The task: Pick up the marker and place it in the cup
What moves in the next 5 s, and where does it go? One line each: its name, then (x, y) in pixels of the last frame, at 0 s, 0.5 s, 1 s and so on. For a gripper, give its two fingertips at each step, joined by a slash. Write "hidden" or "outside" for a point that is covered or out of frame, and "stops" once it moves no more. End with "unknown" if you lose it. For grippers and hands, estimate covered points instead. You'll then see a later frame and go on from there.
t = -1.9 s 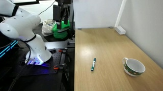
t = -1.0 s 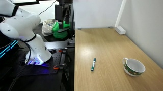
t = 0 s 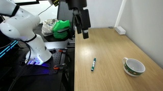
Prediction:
gripper: (87, 38)/(80, 33) (96, 44)/(85, 40) (97, 49)/(85, 45) (96, 53)/(84, 49) (97, 58)/(85, 55) (99, 63)/(87, 60) (99, 64)/(87, 61) (99, 63)/(88, 60) (98, 62)/(87, 60) (99, 62)/(89, 61) (99, 63)/(89, 62)

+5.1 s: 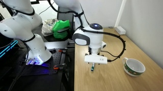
green and white marker: (93, 64) (93, 64) (93, 64) (95, 62) (98, 60) (102, 57) (106, 54) (108, 53) (108, 53) (114, 48) (120, 47)
gripper: (99, 64)/(89, 63) (95, 65)/(91, 65) (94, 66)/(91, 65) (95, 64)/(93, 64) (99, 63)/(97, 62) (104, 58)/(102, 58) (107, 56)/(105, 55) (109, 54)/(107, 54) (110, 55)/(107, 54) (115, 51)/(112, 50) (120, 49)/(118, 49)

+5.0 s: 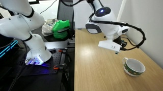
green and white marker: (120, 47) (126, 48) (134, 48) (141, 49) (140, 52) (141, 54) (138, 58) (135, 62) (133, 64) stops
gripper: (120, 49)/(118, 49) (125, 50)/(123, 50) (135, 51)/(132, 50) (142, 52)/(139, 51) (140, 54)/(137, 54) (141, 57)/(138, 56) (139, 61)/(136, 60) (145, 62)/(134, 58) (150, 58)/(136, 53) (139, 53)/(126, 49) (126, 51)/(116, 47)

